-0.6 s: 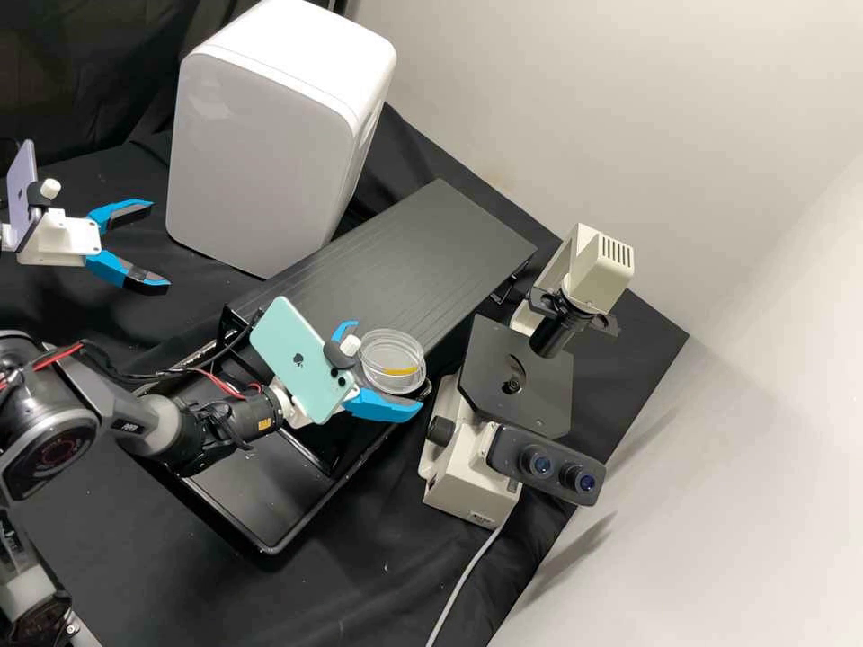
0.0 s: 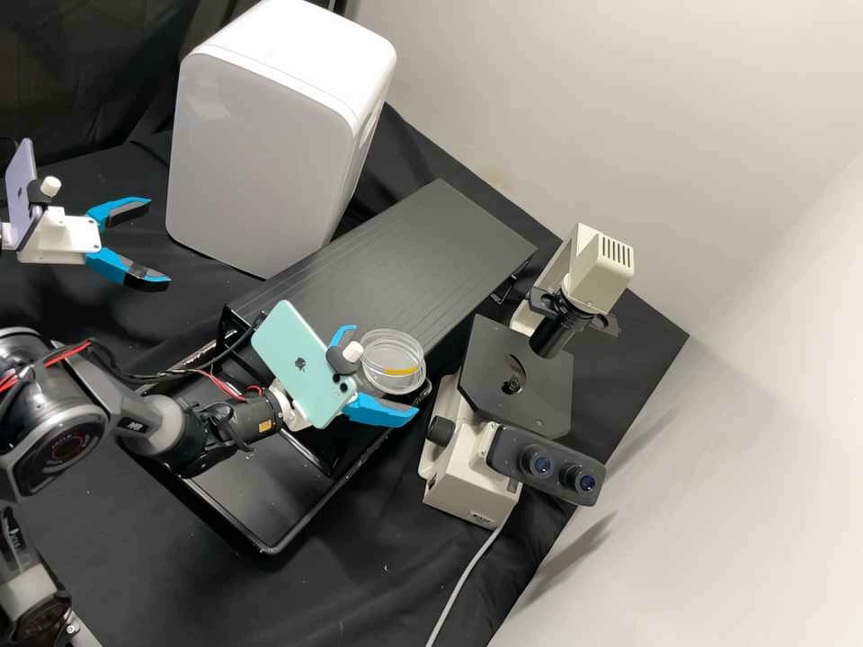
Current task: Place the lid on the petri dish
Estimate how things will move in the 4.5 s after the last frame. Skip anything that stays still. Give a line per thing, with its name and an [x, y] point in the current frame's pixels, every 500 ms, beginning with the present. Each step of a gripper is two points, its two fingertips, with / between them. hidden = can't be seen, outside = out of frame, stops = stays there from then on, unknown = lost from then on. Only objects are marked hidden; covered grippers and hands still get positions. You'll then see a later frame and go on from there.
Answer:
robot's right gripper: [405, 395]/[366, 341] [406, 391]/[365, 338] [404, 388]/[363, 335] [405, 386]/[364, 334] [411, 399]/[347, 322] [410, 395]/[345, 320] [424, 397]/[362, 321] [416, 382]/[374, 332] [414, 379]/[372, 329] [409, 378]/[366, 328]

